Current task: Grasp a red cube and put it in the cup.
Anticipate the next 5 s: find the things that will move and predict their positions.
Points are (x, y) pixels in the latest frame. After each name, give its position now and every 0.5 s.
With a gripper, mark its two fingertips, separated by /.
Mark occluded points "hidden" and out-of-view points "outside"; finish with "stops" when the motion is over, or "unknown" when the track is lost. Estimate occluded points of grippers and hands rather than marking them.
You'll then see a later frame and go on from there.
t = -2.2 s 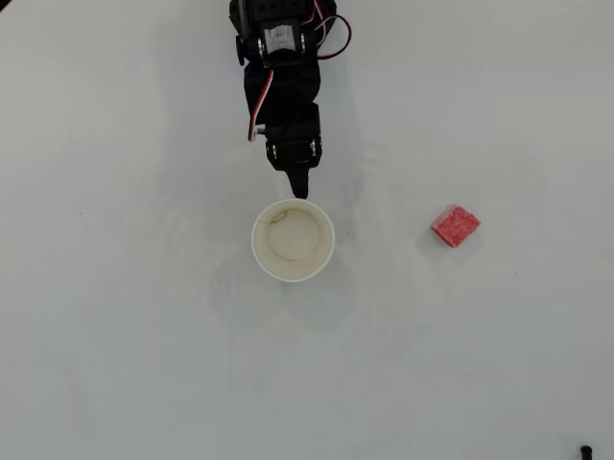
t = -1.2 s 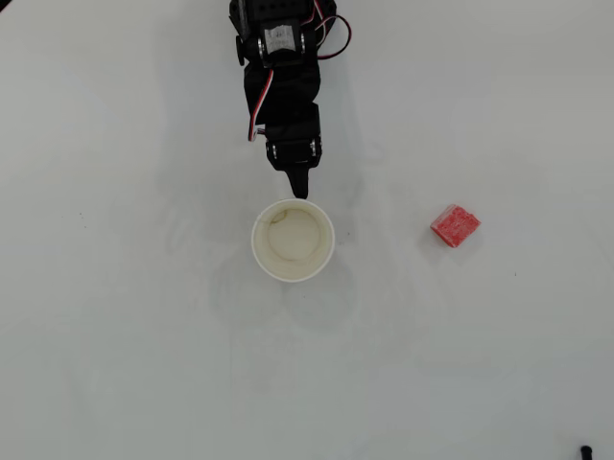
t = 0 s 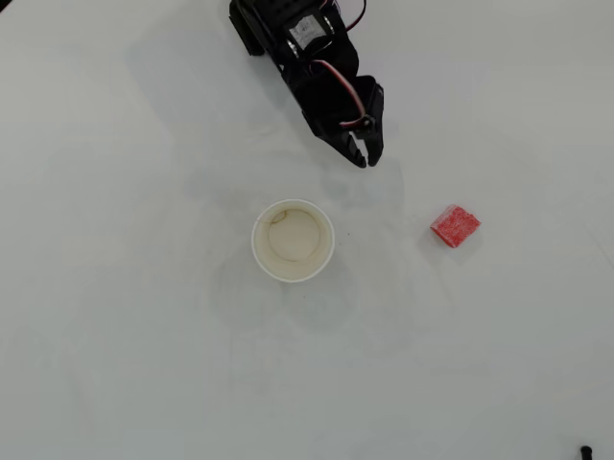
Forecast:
red cube: (456, 225) (456, 225) (456, 225) (456, 225) (456, 225) (456, 225) (456, 225) (456, 225) (456, 225) (462, 239) (462, 239)
black robot gripper: (364, 167)/(372, 166) (379, 157)/(387, 151) (374, 149)/(381, 142) (376, 157)/(384, 151) (388, 177)/(400, 169) (397, 189)/(425, 170) (406, 201)/(450, 170) (402, 213)/(455, 178) (390, 225)/(448, 192) (406, 253)/(460, 218) (416, 249)/(469, 211)

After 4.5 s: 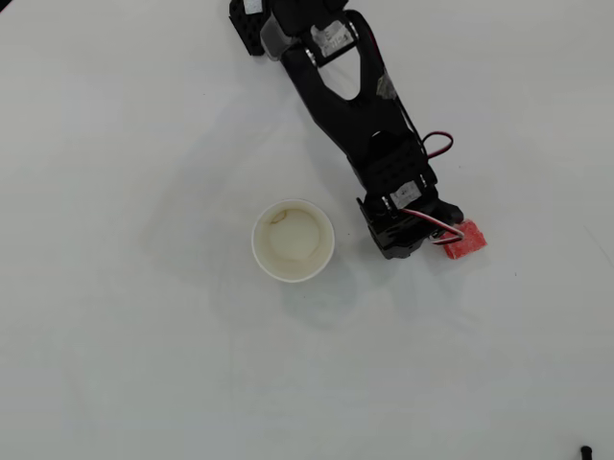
red cube: (462, 239) (462, 239) (461, 242) (457, 248) (449, 259) (431, 268) (413, 261) (406, 250) (388, 255) (360, 258) (332, 252)
black robot gripper: (406, 253)/(460, 218) (416, 249)/(469, 211) (424, 256)/(476, 216) (425, 270)/(477, 232) (422, 272)/(465, 243) (413, 273)/(446, 253) (394, 267)/(430, 247) (385, 258)/(425, 236) (366, 263)/(408, 244) (337, 265)/(380, 252) (309, 257)/(353, 250)

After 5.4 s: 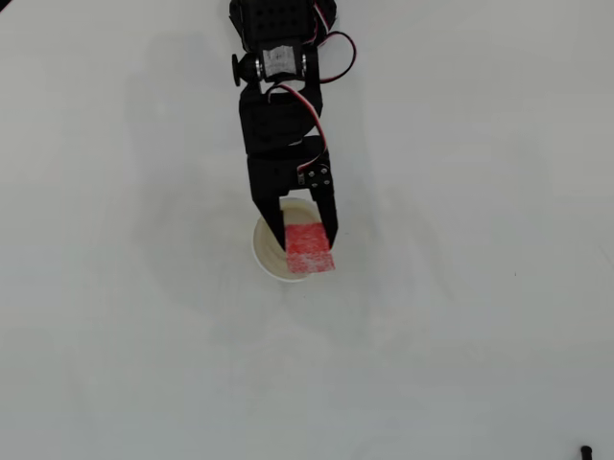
red cube: (309, 248) (300, 243) (297, 239) (292, 238) stops
black robot gripper: (286, 251)/(330, 248) (277, 246)/(321, 245) (279, 243)/(336, 237) (273, 244)/(337, 234) (246, 241)/(259, 242) (238, 220)/(247, 221) (260, 188)/(269, 190) (282, 156)/(291, 159) (306, 192)/(309, 194) stops

